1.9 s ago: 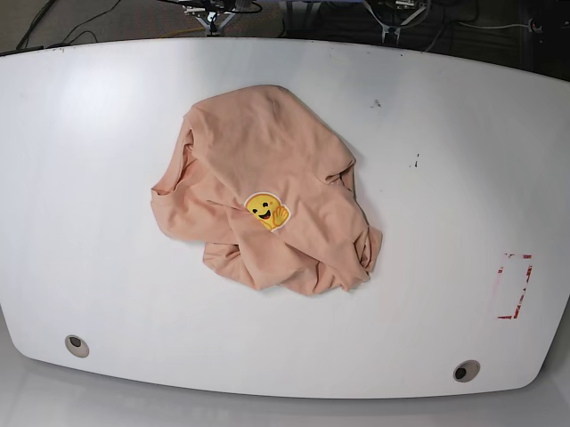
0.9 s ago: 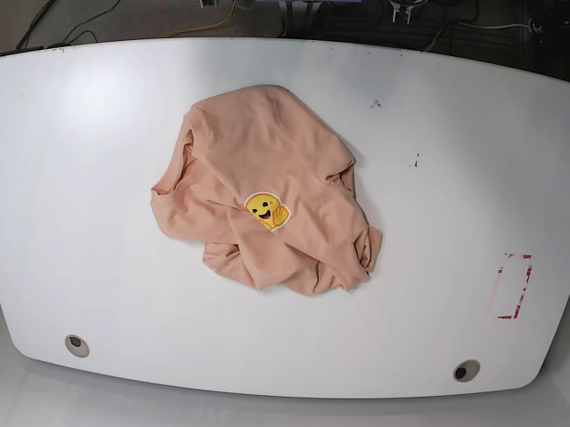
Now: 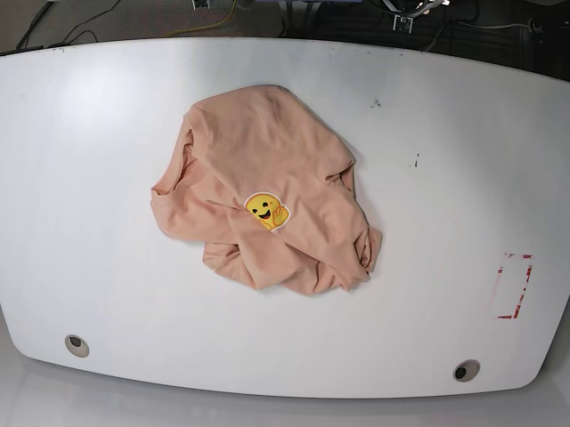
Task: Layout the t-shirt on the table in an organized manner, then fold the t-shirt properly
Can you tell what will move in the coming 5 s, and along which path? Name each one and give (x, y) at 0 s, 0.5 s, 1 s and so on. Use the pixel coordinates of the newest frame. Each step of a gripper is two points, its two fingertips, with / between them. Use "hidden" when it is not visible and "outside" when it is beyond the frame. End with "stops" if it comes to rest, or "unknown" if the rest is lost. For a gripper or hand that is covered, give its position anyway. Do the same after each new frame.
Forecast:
robot's left gripper: (410, 27)/(399, 24) (424, 26)/(412, 23) (424, 28)/(413, 25) (425, 29)/(414, 26) (426, 30)/(414, 27) (426, 37)/(413, 34) (423, 48)/(410, 44) (429, 68)/(417, 66) (434, 106)/(424, 103) (442, 150)/(431, 149) (430, 147)/(419, 147)
robot's right gripper: outside outside outside outside outside (205, 16)/(203, 16) (199, 32)/(197, 32) (137, 78)/(135, 78) (111, 103)/(109, 103) (117, 140)/(115, 140) (154, 140)/(137, 138)

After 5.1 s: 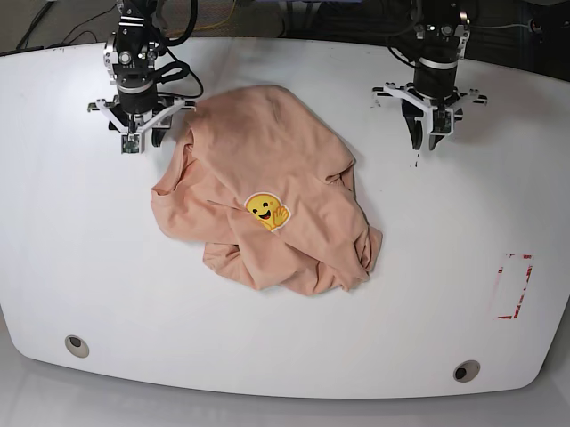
robot's left gripper: (429, 152)/(418, 151) (406, 141)/(397, 139) (386, 139)/(378, 139) (408, 189)/(400, 190) (426, 234)/(418, 234) (439, 248)/(432, 249) (401, 231)/(392, 231) (385, 211)/(368, 212) (390, 194)/(372, 195) (392, 183)/(375, 184) (412, 197)/(394, 198)
robot's right gripper: (156, 147)/(138, 146) (175, 152)/(149, 153) (147, 152)/(127, 150) (148, 146)/(132, 146) (161, 156)/(159, 156) (212, 153)/(209, 153) (254, 146)/(249, 147) (216, 151)/(212, 151) (223, 155)/(219, 156) (223, 152)/(220, 153) (221, 162)/(217, 163)

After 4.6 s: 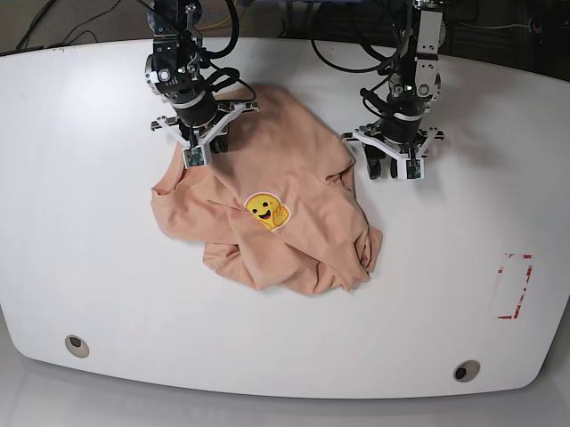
robot's left gripper: (395, 181)/(378, 182) (413, 199)/(395, 200) (422, 202)/(403, 203) (437, 199)/(391, 200) (453, 207)/(407, 205) (459, 215)/(413, 212) (471, 218)/(424, 217) (468, 219)/(422, 217) (468, 219)/(422, 217) (469, 219)/(423, 217) (465, 221)/(418, 218)
robot's right gripper: (223, 152)/(220, 152) (221, 164)/(217, 164) (230, 165)/(204, 169) (205, 169)/(178, 167) (191, 157)/(169, 151) (197, 131)/(177, 124) (199, 122)/(179, 114) (205, 123)/(186, 114) (223, 128)/(204, 121) (213, 126)/(211, 125) (210, 140)/(209, 140)

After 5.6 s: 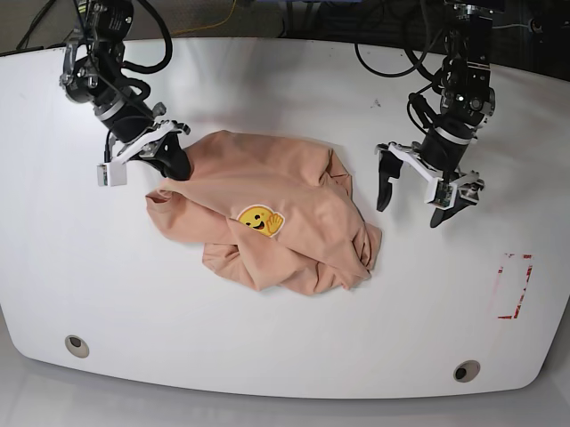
peach t-shirt with emoji print: (266, 210) (260, 216) (254, 222) (250, 227) stops
robot's left gripper: (430, 229)/(384, 214) (422, 240)/(375, 225) (407, 254)/(361, 238) (372, 249)/(331, 228) (355, 239)/(319, 213) (386, 235)/(348, 214) (370, 233)/(333, 209) (349, 220)/(314, 192) (348, 229)/(313, 202) (340, 231)/(317, 213) (343, 226)/(341, 224)
robot's right gripper: (183, 183)/(182, 183) (162, 230)/(160, 230) (143, 261)/(142, 262) (151, 266)/(149, 267) (156, 266)/(155, 266) (155, 265)/(154, 265) (156, 259)/(155, 259) (157, 259)/(155, 259) (157, 253)/(156, 254) stops

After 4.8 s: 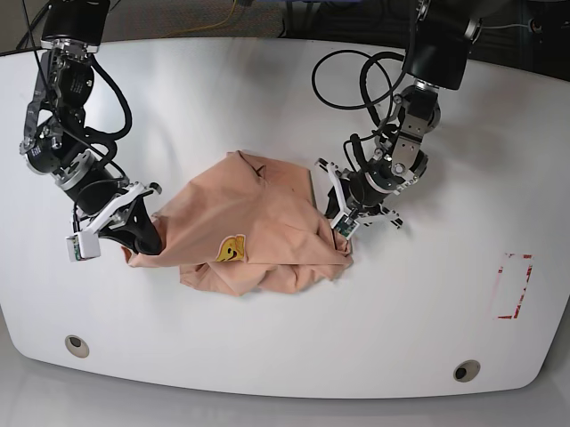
peach t-shirt with emoji print: (248, 227) (251, 230) (243, 233) (248, 247) (229, 247) (205, 242) (186, 232) (188, 228) (191, 226) (188, 230) (185, 235)
robot's left gripper: (338, 225)/(332, 221) (343, 230)/(341, 229) (352, 263)/(350, 261) (400, 300)/(398, 298) (437, 332)/(435, 330) (464, 388)/(462, 387) (454, 379)/(436, 367) (404, 334)/(363, 308) (378, 293)/(341, 272) (379, 286)/(342, 266) (384, 277)/(348, 256)
robot's right gripper: (157, 253)/(155, 254) (141, 259)/(139, 259) (104, 268)/(103, 268) (90, 287)/(89, 287) (66, 320)/(64, 320) (43, 349)/(41, 349) (59, 343)/(58, 343) (82, 329)/(80, 329) (84, 323)/(83, 323) (73, 345)/(71, 345) (72, 367)/(70, 366)

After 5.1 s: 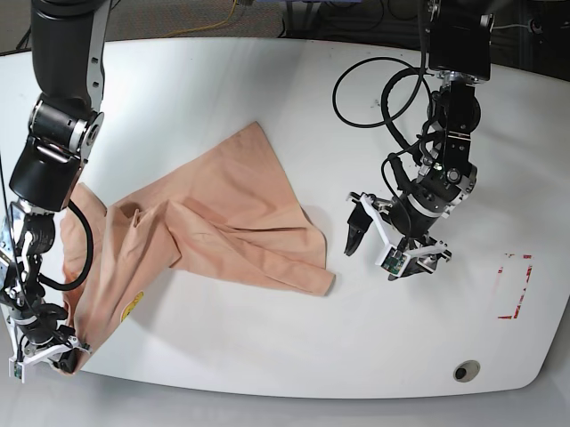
robot's left gripper: (387, 279)/(351, 258) (388, 280)/(352, 259) (368, 272)/(333, 248) (345, 253)/(311, 225) (346, 240)/(313, 213) (347, 241)/(314, 214) (347, 241)/(314, 214) (347, 237)/(314, 210) (345, 218)/(312, 192) (317, 192)/(281, 160) (297, 167)/(263, 137)
robot's right gripper: (69, 371)/(66, 369) (63, 391)/(24, 375) (35, 323)/outside (67, 246)/(35, 236) (90, 215)/(60, 205) (88, 211)/(56, 203) (105, 213)/(73, 205) (98, 211)/(81, 207) (95, 202)/(94, 202) (104, 200)/(103, 200) (107, 198)/(106, 198)

